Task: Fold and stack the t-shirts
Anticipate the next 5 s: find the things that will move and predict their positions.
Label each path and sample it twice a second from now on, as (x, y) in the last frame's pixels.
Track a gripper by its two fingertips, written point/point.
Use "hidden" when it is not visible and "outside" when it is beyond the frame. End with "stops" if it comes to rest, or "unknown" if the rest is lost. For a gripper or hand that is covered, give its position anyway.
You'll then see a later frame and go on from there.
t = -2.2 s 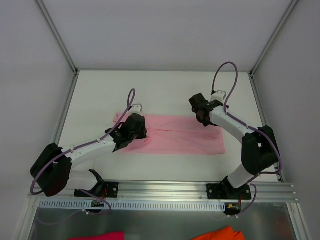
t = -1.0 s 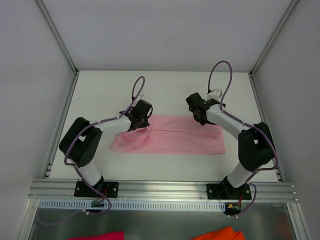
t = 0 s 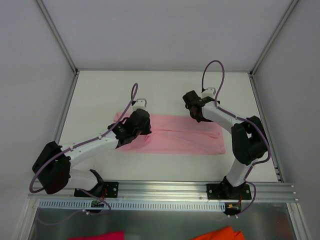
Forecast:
robot's left gripper: (148, 126)/(150, 126) (144, 120)/(150, 120) (141, 129)/(147, 129) (138, 135)/(144, 135) (137, 136)/(143, 136) (138, 137)/(144, 137) (139, 137)/(144, 137) (140, 138)/(145, 137) (140, 139)/(146, 139) stops
robot's right gripper: (210, 117)/(220, 118) (213, 126)/(213, 126) (215, 128)/(215, 128) (217, 126)/(219, 126) (210, 124)/(215, 124) (216, 113)/(221, 113) (219, 117)/(225, 120) (214, 120)/(220, 123) (217, 121)/(222, 123) (218, 122)/(219, 122) (216, 116)/(216, 116)

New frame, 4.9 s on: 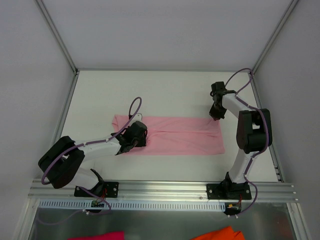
robot's right gripper: (216, 119)/(216, 119) (214, 108)/(214, 108) (210, 111)/(215, 112) (217, 117)/(223, 118) (215, 120)/(221, 121) (212, 122)/(216, 123) (211, 114)/(211, 114) (203, 103)/(203, 103) (214, 105)/(214, 105) (217, 116)/(217, 116) (219, 118)/(221, 118)

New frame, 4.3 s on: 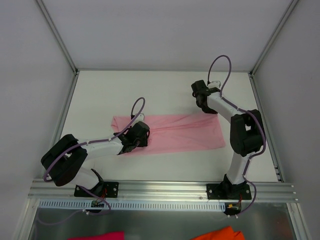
robot's left gripper: (141, 140)/(146, 140) (141, 140)/(146, 140) (141, 139)/(146, 139) (147, 110)/(154, 109) (144, 122)/(149, 122) (141, 119)/(147, 119) (141, 117)/(146, 117) (140, 118)/(145, 117) (139, 120)/(147, 118) (140, 118)/(148, 116) (140, 121)/(149, 119)
robot's right gripper: (217, 112)/(217, 112) (219, 118)/(219, 118) (218, 116)/(222, 116) (213, 119)/(216, 119) (211, 117)/(215, 117) (209, 123)/(213, 124) (212, 130)/(216, 130) (210, 121)/(214, 121) (201, 130)/(204, 131) (201, 129)/(204, 129) (198, 119)/(201, 119)

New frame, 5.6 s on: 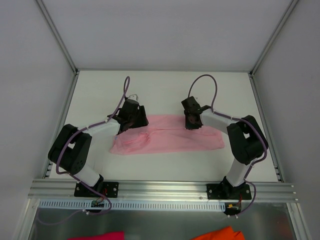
pink t-shirt: (168, 134) (168, 134) (168, 135) (168, 135) (167, 134) (167, 134) (167, 133) (167, 133) (171, 136) (172, 140) (173, 140)
robot's left gripper: (139, 123)/(148, 122) (139, 123)/(147, 122) (140, 128)/(148, 127) (143, 134)/(145, 134) (142, 132)/(143, 132) (135, 128)/(147, 127) (139, 132)/(140, 132) (145, 128)/(145, 128) (158, 115)/(159, 115) (165, 115)/(165, 115) (163, 109)/(164, 109)
robot's right gripper: (189, 128)/(191, 128) (195, 129)/(197, 129) (191, 129)/(194, 129) (193, 130)/(193, 130) (188, 133)/(188, 133) (188, 132)/(188, 132) (187, 129)/(187, 129) (185, 136)/(185, 136) (177, 152)/(177, 152) (168, 157)/(168, 157) (174, 142)/(174, 142)

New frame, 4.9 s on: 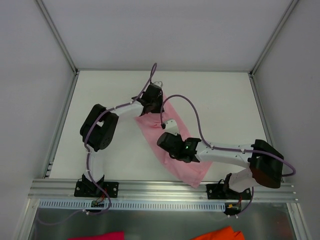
pink t-shirt: (173, 140) (173, 140) (172, 139) (172, 138) (169, 134) (169, 134) (169, 134) (169, 134) (169, 132) stops
robot's left gripper: (163, 110)/(164, 110) (152, 108)/(153, 108) (149, 128)/(149, 128) (152, 122)/(152, 122) (156, 108)/(157, 108) (154, 112)/(154, 112) (154, 111)/(155, 111) (156, 128)/(157, 128) (156, 117)/(156, 117) (154, 110)/(155, 110) (151, 107)/(152, 107)
robot's right gripper: (173, 144)/(173, 144) (189, 140)/(189, 140) (192, 147)/(192, 147) (188, 153)/(188, 153) (180, 158)/(180, 158) (181, 157)/(181, 157) (183, 156)/(183, 156) (189, 149)/(189, 149) (192, 151)/(192, 151) (193, 154)/(193, 154) (197, 154)/(197, 154)

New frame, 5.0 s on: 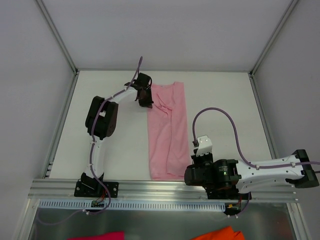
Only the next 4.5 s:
pink t-shirt: (167, 131) (163, 128) stops
robot's left gripper: (151, 107)/(152, 107) (151, 102)/(153, 102) (138, 100)/(152, 97) (145, 134)/(153, 133) (138, 139)/(152, 138) (137, 153)/(150, 151) (142, 164)/(153, 164) (146, 168)/(158, 169) (153, 173)/(156, 173) (152, 172)/(155, 173)
robot's right gripper: (197, 154)/(197, 154) (198, 154)/(200, 154) (186, 158)/(200, 154) (189, 162)/(191, 161) (183, 164)/(192, 162) (184, 166)/(192, 165) (180, 167)/(189, 167) (180, 167)/(189, 167) (183, 168)/(186, 168) (185, 168)/(185, 168)

